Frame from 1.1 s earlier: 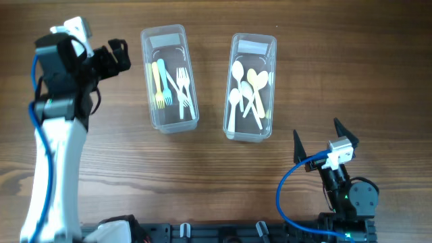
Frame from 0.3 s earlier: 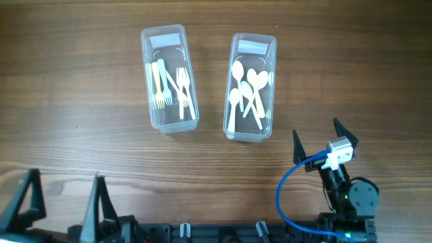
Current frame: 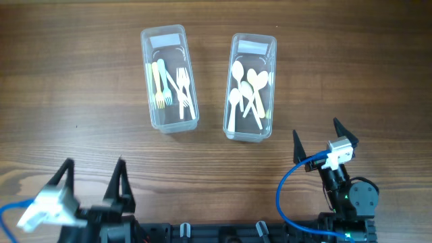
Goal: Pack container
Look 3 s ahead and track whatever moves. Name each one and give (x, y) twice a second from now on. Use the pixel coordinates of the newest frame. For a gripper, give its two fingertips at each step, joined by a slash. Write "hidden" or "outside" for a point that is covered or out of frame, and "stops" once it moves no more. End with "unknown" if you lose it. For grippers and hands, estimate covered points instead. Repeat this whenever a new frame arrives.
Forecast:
robot's left gripper: (71, 157)/(120, 158) (98, 130)/(136, 130) (115, 130)/(149, 130) stops

